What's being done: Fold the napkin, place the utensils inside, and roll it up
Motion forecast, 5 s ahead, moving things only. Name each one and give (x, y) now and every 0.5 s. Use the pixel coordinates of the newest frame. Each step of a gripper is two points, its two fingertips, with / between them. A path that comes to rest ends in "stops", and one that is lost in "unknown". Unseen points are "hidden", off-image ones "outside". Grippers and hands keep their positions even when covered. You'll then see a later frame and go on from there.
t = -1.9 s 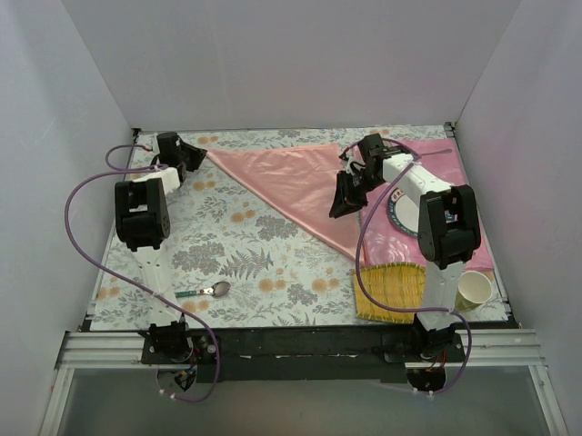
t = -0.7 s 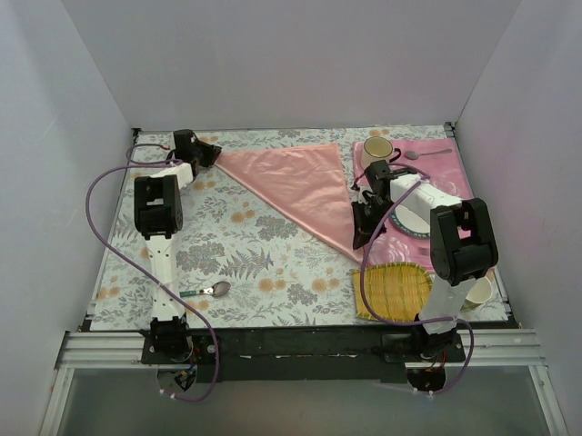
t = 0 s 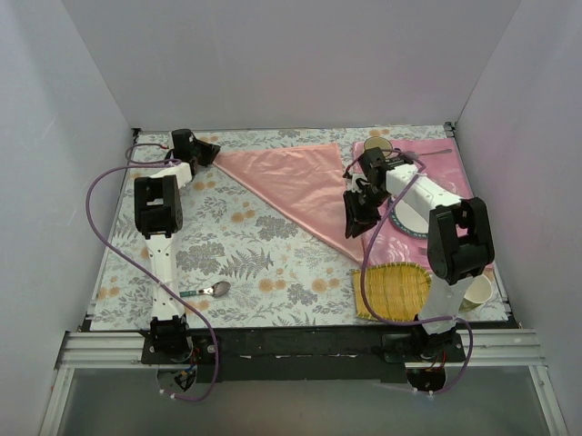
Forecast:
salmon pink napkin: (302, 186) (303, 187) (304, 188) (304, 188) (304, 188) (303, 188) (289, 186) (276, 184) stops
robot's left gripper: (218, 150)/(219, 147) (217, 150)/(218, 147) (214, 146)/(215, 142) (196, 146)/(204, 129) (202, 162)/(207, 152) (208, 159)/(209, 157) (185, 149)/(186, 147) (189, 162)/(197, 149) (222, 147)/(233, 133) (211, 180)/(224, 164) (170, 211)/(187, 188)
robot's right gripper: (346, 237)/(352, 237) (352, 257)/(359, 256) (357, 255)/(365, 253) (345, 238)/(354, 237) (346, 242)/(355, 241) (346, 240)/(355, 240) (341, 246)/(353, 246) (326, 250)/(337, 250) (329, 254)/(330, 254) (334, 255)/(338, 255) (276, 260)/(289, 253)

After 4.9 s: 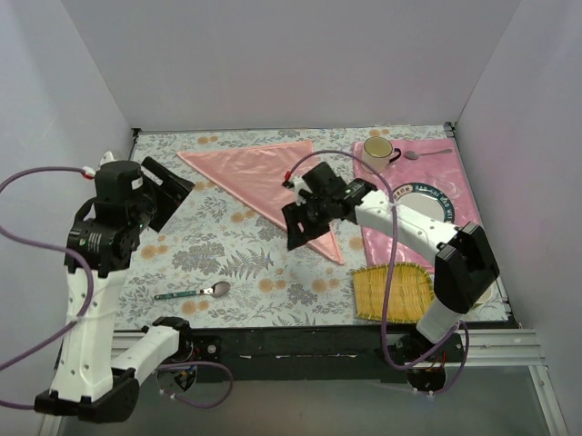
green-handled spoon: (196, 292) (196, 292) (196, 292) (196, 286) (256, 245) (257, 255) (257, 266) (259, 272) (264, 273) (280, 272) (285, 229)
robot's left gripper: (173, 205)/(191, 183) (170, 228)/(184, 204) (171, 235)/(185, 210) (178, 235)/(191, 212) (224, 230)/(239, 218) (272, 241)/(285, 239) (274, 251)/(283, 252) (278, 252)/(282, 253) (281, 252)/(284, 252) (274, 250)/(276, 249) (265, 216)/(266, 215)
robot's right gripper: (289, 247)/(303, 240) (237, 304)/(250, 300) (225, 295)/(234, 295) (225, 287)/(225, 287) (286, 237)/(286, 237) (290, 255)/(290, 255) (290, 259)/(290, 259) (289, 260)/(289, 260) (291, 260)/(291, 260) (304, 242)/(311, 241) (331, 229)/(340, 228)

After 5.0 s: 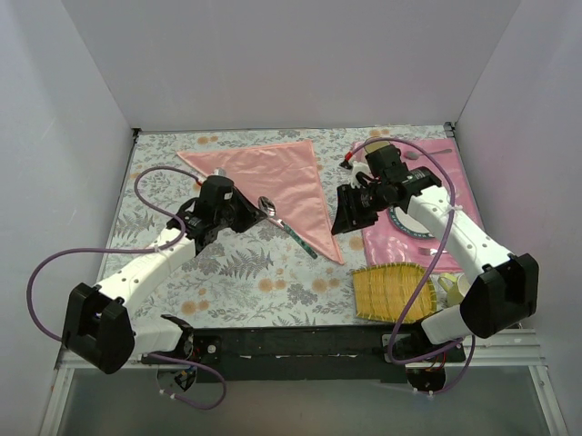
green-handled spoon: (286, 225) (260, 209) (256, 203) (252, 196) (252, 196) (250, 193) (251, 195) stops
robot's left gripper: (263, 214)/(265, 213) (239, 205)/(240, 203) (234, 184)/(235, 182) (233, 191)/(234, 189) (233, 190)/(234, 188) (232, 187)/(233, 186) (234, 195)/(235, 193) (232, 196)/(234, 193) (226, 187)/(231, 181) stops
robot's right gripper: (332, 232)/(341, 231) (338, 238)/(347, 237) (342, 236)/(351, 235) (345, 234)/(354, 234) (346, 234)/(355, 233) (346, 233)/(355, 233) (346, 233)/(355, 233) (346, 234)/(355, 234) stops

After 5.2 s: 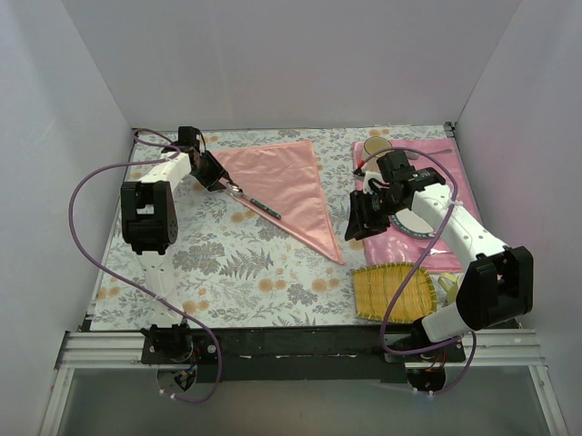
salmon pink napkin: (276, 185) (276, 185) (276, 185) (276, 185) (277, 185) (281, 187) (286, 190) stops
robot's left gripper: (225, 187)/(231, 181) (223, 183)/(231, 176) (172, 170)/(179, 156) (177, 160)/(182, 150) (180, 150)/(181, 148) (215, 137)/(216, 136) (247, 167)/(249, 166) (262, 188)/(263, 187) (265, 198)/(267, 197) (267, 204)/(269, 202) (262, 208)/(274, 199)
robot's right gripper: (346, 238)/(355, 238) (346, 238)/(355, 238) (344, 237)/(353, 237) (338, 211)/(347, 212) (339, 208)/(348, 209) (347, 225)/(356, 226) (348, 233)/(357, 233) (350, 239)/(358, 238) (350, 241)/(359, 241) stops

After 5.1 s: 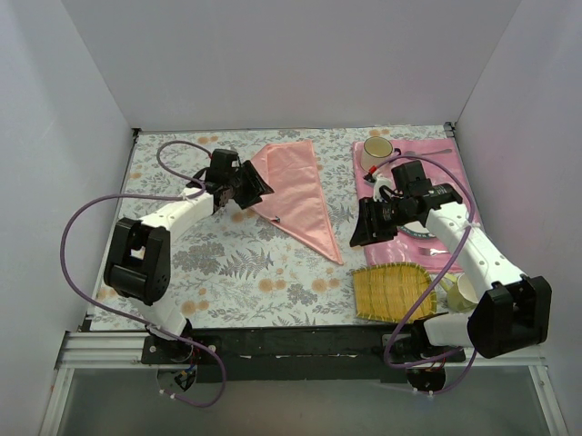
salmon pink napkin: (289, 193) (289, 193) (289, 193) (289, 193) (289, 193) (289, 193) (284, 185) (280, 180) (278, 178) stops
robot's left gripper: (261, 199)/(272, 191) (261, 197)/(266, 193) (330, 247)/(340, 253) (334, 253)/(343, 260) (333, 255)/(343, 263) (334, 253)/(336, 254) (307, 212)/(309, 213) (270, 189)/(272, 188) (256, 182)/(258, 181) (243, 176)/(245, 175) (240, 183)/(242, 182)
robot's right gripper: (350, 243)/(359, 243) (350, 246)/(359, 245) (386, 221)/(399, 223) (386, 224)/(399, 226) (382, 228)/(394, 230) (380, 234)/(392, 236) stops

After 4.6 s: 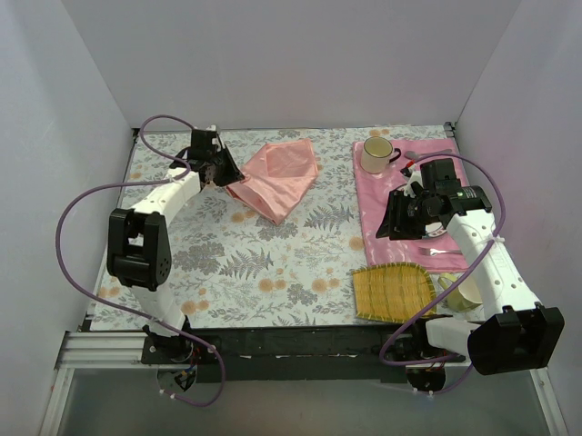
robot's left gripper: (242, 177)/(244, 177) (239, 183)/(241, 182) (234, 179)/(236, 179) (229, 182)/(234, 181) (212, 161)/(224, 152) (220, 196)/(233, 182) (223, 195)/(237, 184) (226, 201)/(238, 192) (234, 201)/(241, 194) (223, 194)/(235, 186) (224, 196)/(236, 191)
robot's right gripper: (377, 235)/(389, 237) (377, 236)/(388, 238) (375, 238)/(387, 240) (374, 238)/(386, 241) (351, 233)/(363, 232) (301, 212)/(313, 207) (277, 204)/(288, 198) (270, 214)/(277, 211) (260, 213)/(266, 210) (257, 209)/(263, 205) (257, 210)/(263, 205)

